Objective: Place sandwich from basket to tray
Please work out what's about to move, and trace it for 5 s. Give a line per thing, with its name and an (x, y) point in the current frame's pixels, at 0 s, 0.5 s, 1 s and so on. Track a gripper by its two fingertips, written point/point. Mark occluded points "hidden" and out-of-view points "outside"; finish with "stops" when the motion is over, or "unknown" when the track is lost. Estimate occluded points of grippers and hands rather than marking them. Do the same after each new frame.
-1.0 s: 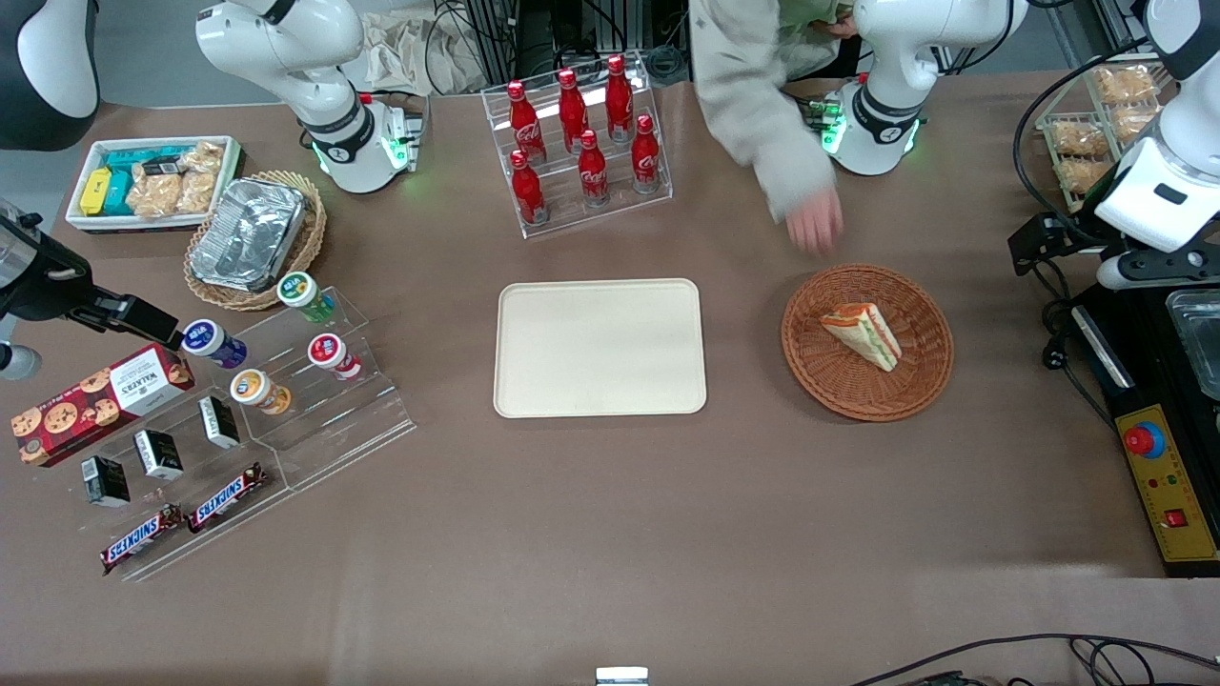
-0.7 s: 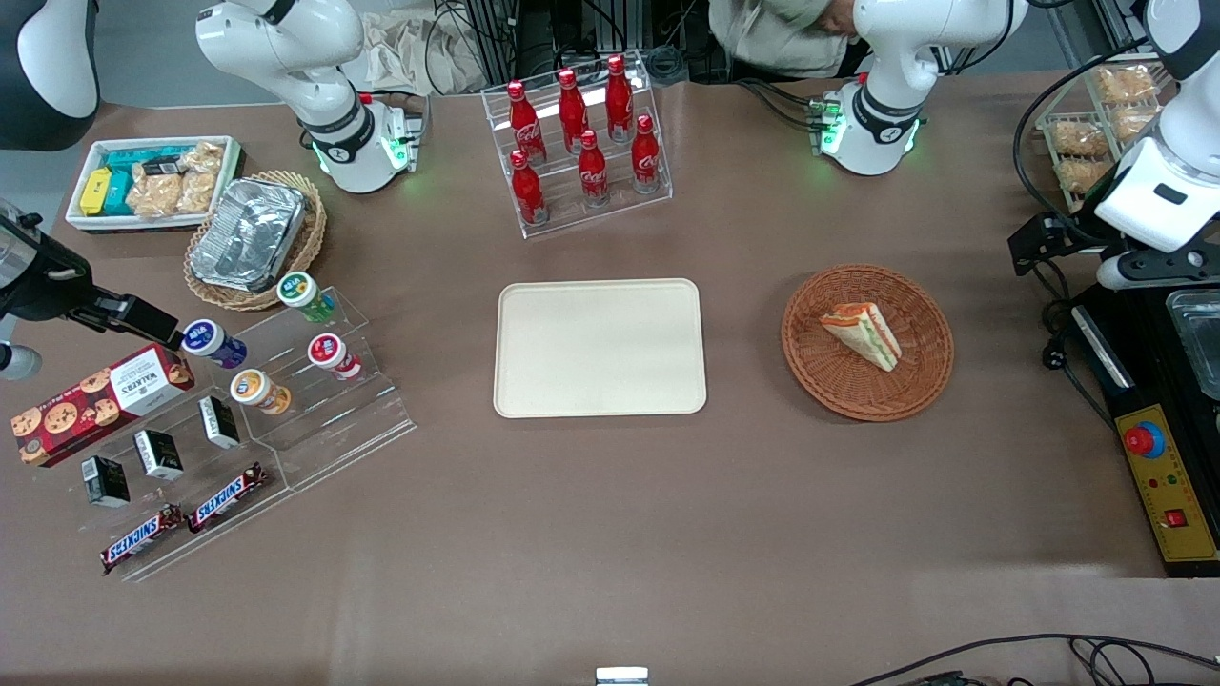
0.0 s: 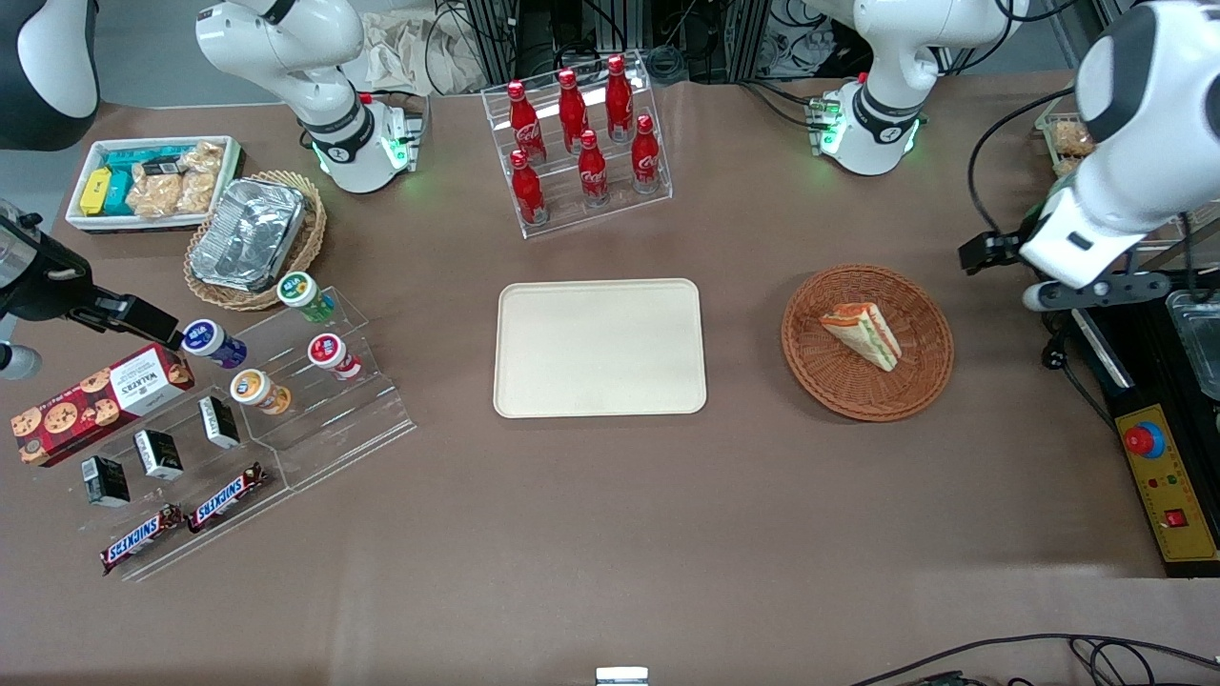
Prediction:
wrapped triangular sandwich: (864, 335) (864, 335) (864, 335) (864, 335) (864, 335) (864, 335) (883, 327) (925, 310) (941, 303) (911, 299) (821, 303)
gripper: (970, 269)/(1039, 261) (921, 292)/(981, 279) (887, 312)/(932, 289) (859, 327)/(895, 296) (845, 341)/(878, 308) (850, 339)/(876, 311) (863, 328)/(872, 317) (916, 304)/(923, 297) (941, 290)/(949, 284) (913, 287)/(922, 282) (806, 273)/(815, 271)

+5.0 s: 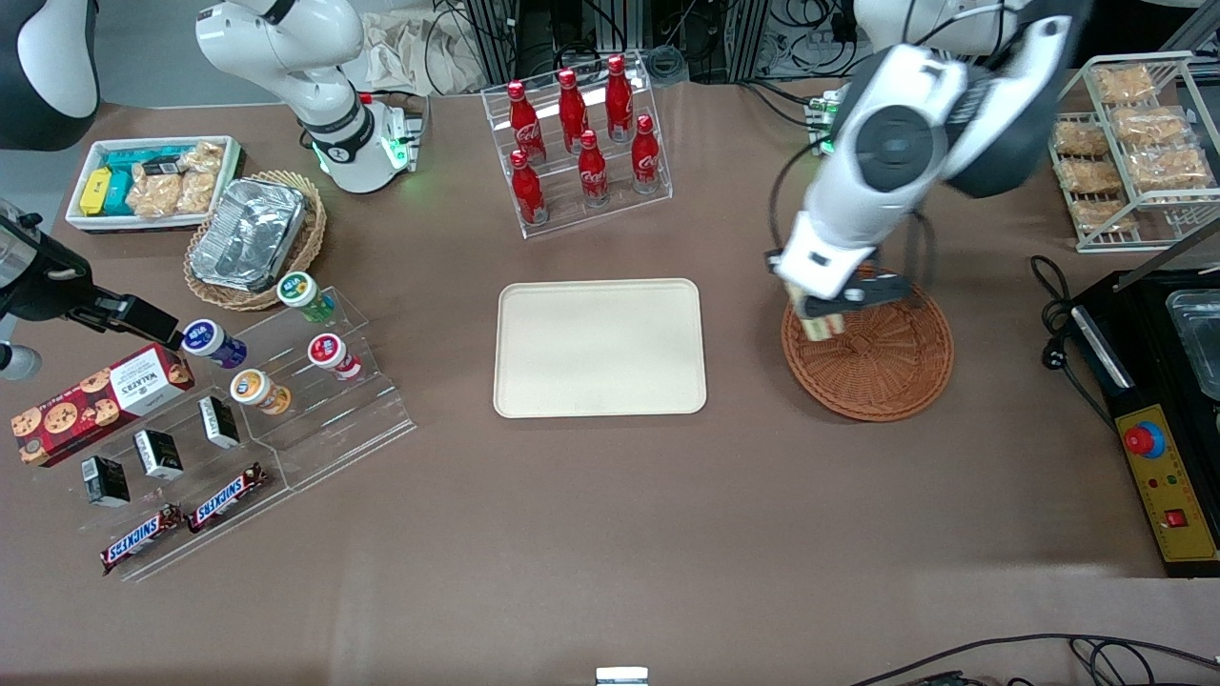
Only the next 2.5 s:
wrapped triangular sandwich: (816, 303) (756, 324) (697, 346) (673, 354) stops
gripper: (799, 273)/(808, 271) (713, 298)/(722, 297) (662, 324)/(670, 324) (664, 332)/(673, 331) (672, 340)/(715, 337) (779, 349)/(840, 338)

